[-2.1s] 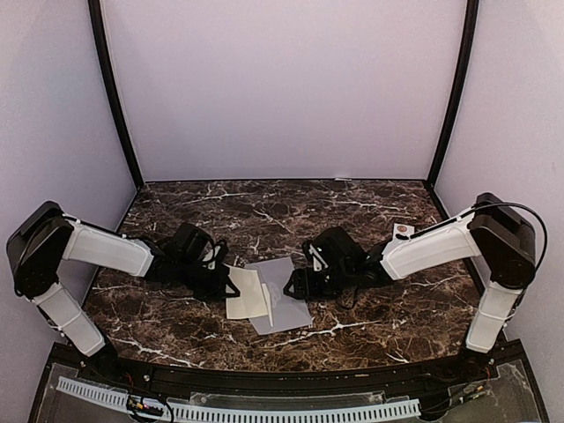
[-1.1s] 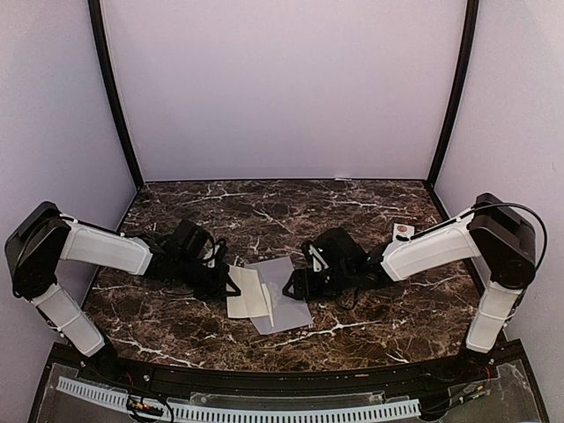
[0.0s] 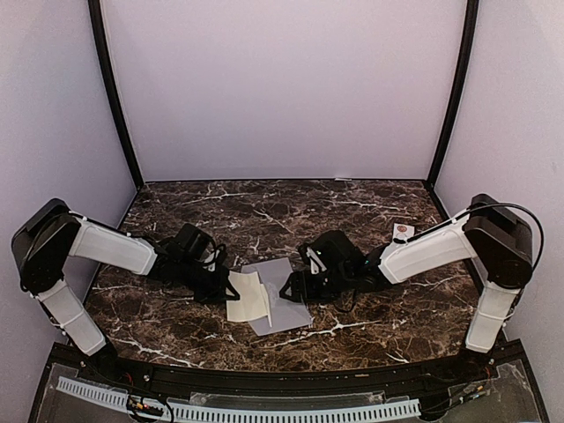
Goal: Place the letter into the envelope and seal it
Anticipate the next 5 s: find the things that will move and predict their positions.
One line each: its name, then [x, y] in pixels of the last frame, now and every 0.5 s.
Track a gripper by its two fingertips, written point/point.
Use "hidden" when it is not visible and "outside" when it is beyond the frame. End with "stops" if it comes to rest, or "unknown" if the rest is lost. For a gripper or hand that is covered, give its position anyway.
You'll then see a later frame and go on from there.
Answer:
cream folded letter: [248, 296] [248, 295] [248, 292] [245, 288] [244, 288] [246, 263] [250, 236] [256, 229] [256, 227] [252, 230] [252, 237]
robot's left gripper: [238, 298]/[238, 298] [240, 296]/[241, 296] [241, 293]/[241, 293] [238, 288]/[238, 288] [236, 290]/[236, 290] [241, 262]/[241, 262] [248, 238]/[248, 238] [250, 232]/[250, 232] [250, 229]/[249, 230] [254, 228]/[253, 229] [254, 233]/[254, 233]
robot's right gripper: [280, 294]/[301, 296] [279, 295]/[300, 297] [279, 295]/[299, 297] [279, 296]/[299, 297] [278, 296]/[299, 298] [283, 274]/[308, 272] [274, 265]/[282, 256] [264, 262]/[264, 260] stops

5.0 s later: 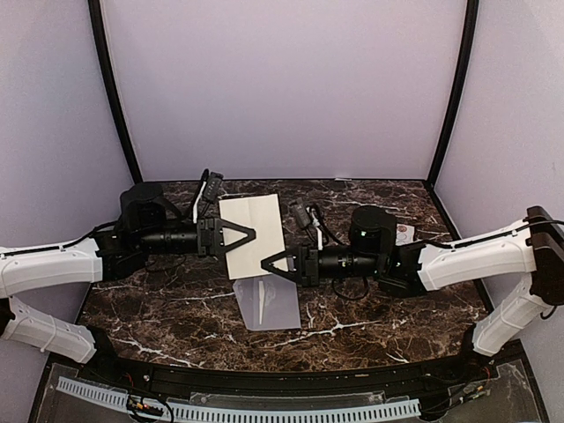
cream folded letter: [252, 237] [247, 241] [235, 257] [240, 280] [243, 282] [239, 286] [238, 289] stops
robot's left gripper: [253, 234]/[253, 234] [250, 239]/[250, 239] [237, 255]/[237, 255] [244, 279]/[244, 279] [244, 280]/[245, 280] [241, 283]/[241, 283] [239, 287]/[239, 286] [239, 290]/[239, 290] [238, 292]/[238, 292] [239, 292]/[239, 292] [242, 287]/[242, 287]
robot's right gripper: [262, 264]/[263, 263] [260, 261]/[271, 255] [292, 242]/[314, 241] [296, 267]/[320, 270] [294, 283]/[318, 285] [287, 286]/[310, 288] [281, 291]/[305, 293] [276, 290]/[298, 293] [276, 290]/[296, 293] stops

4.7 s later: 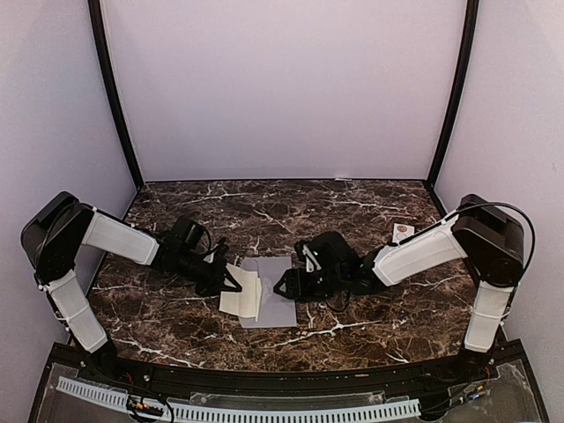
cream folded letter: [241, 292] [243, 291] [246, 290] [252, 290] [252, 289] [244, 287] [242, 287] [243, 289] [243, 291] [245, 293] [249, 293]
grey envelope: [264, 293] [263, 292] [261, 292] [261, 291] [257, 290] [247, 288] [246, 288] [247, 289] stops
robot's left gripper: [240, 290]/[240, 290] [243, 286]/[244, 286] [244, 291]/[244, 290] [252, 290]/[252, 290] [251, 287]/[255, 286] [232, 285]/[247, 283] [224, 283]/[242, 281] [224, 285]/[233, 285] [228, 287]/[229, 287] [230, 291]/[230, 291] [236, 291]/[236, 291]
robot's right gripper: [275, 290]/[294, 292] [273, 291]/[292, 293] [273, 291]/[292, 293] [272, 291]/[291, 293] [273, 291]/[291, 293] [273, 291]/[292, 293] [275, 292]/[293, 294] [273, 292]/[292, 293] [269, 289]/[286, 291] [265, 287]/[279, 288] [264, 287]/[277, 288]

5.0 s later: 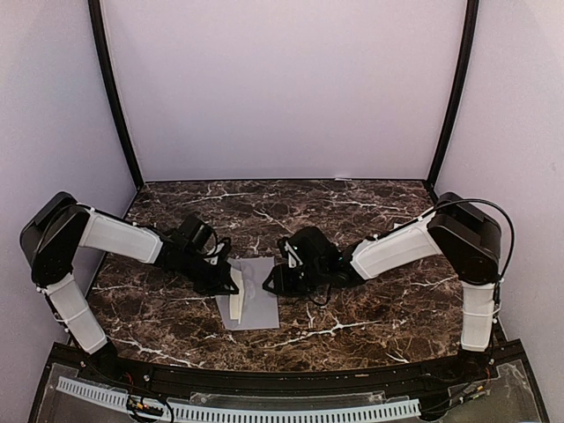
robot's left gripper: [237, 292]/[237, 292] [239, 291]/[243, 290] [225, 285]/[242, 283] [222, 281]/[235, 281] [221, 285]/[233, 285] [227, 286]/[232, 286] [226, 285]/[231, 285] [218, 283]/[226, 283] [218, 286]/[224, 286] [223, 287]/[228, 286] [225, 287]/[230, 286]
robot's right gripper: [264, 287]/[277, 288] [265, 287]/[277, 288] [273, 286]/[286, 287] [270, 289]/[282, 290] [265, 294]/[275, 294] [262, 293]/[270, 293] stops

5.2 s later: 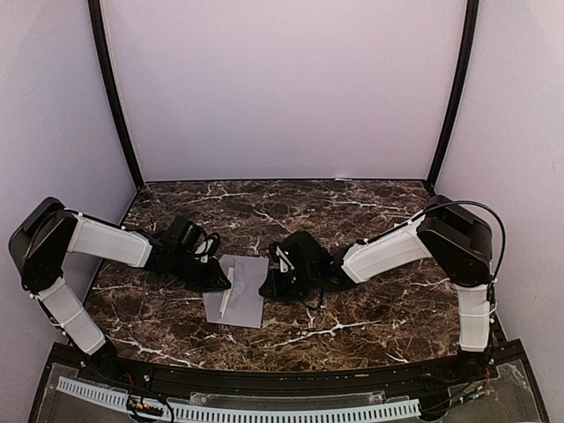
robot's left gripper: [226, 287]/[230, 286] [226, 288]/[230, 287] [220, 282]/[228, 279] [220, 293]/[225, 291] [224, 293]/[224, 293] [224, 293]/[227, 292] [226, 294]/[227, 294] [229, 294]/[229, 294] [226, 292]/[227, 292] [216, 277]/[226, 274] [186, 247]/[209, 242]
robot's right gripper: [260, 293]/[265, 293] [261, 292]/[265, 293] [264, 292]/[272, 292] [266, 296]/[273, 296] [264, 296]/[269, 297] [264, 296]/[269, 297] [263, 296]/[268, 297] [263, 296]/[268, 297] [264, 295]/[270, 296] [269, 277]/[281, 278] [304, 247]/[328, 249]

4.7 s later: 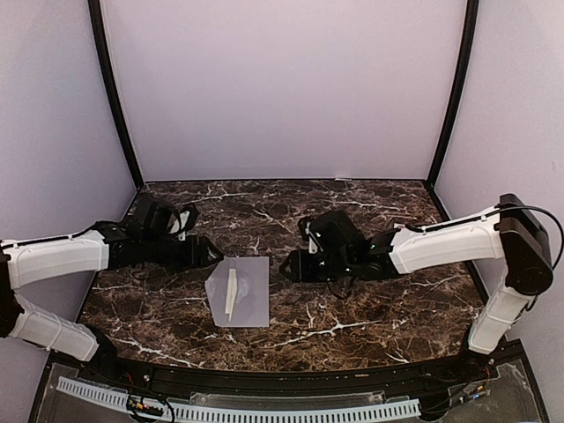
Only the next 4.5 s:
white sticker sheet: [403, 237] [403, 237] [403, 237] [403, 237] [403, 236] [401, 234] [395, 231] [379, 234] hidden [377, 235]
robot's left gripper: [204, 261]/[222, 256] [166, 224]/[192, 218] [146, 208]/[172, 202] [147, 208]/[173, 203] [147, 209]/[174, 203] [147, 209]/[174, 203] [147, 209]/[174, 203] [149, 210]/[175, 205] [157, 212]/[180, 207] [157, 212]/[181, 207]
robot's right gripper: [282, 268]/[297, 269] [327, 232]/[359, 234] [386, 223]/[419, 227] [401, 239]/[426, 241] [402, 242]/[417, 243] [402, 240]/[411, 241] [405, 238]/[406, 238] [376, 245]/[377, 244] [357, 256]/[368, 255] [382, 240]/[405, 238]

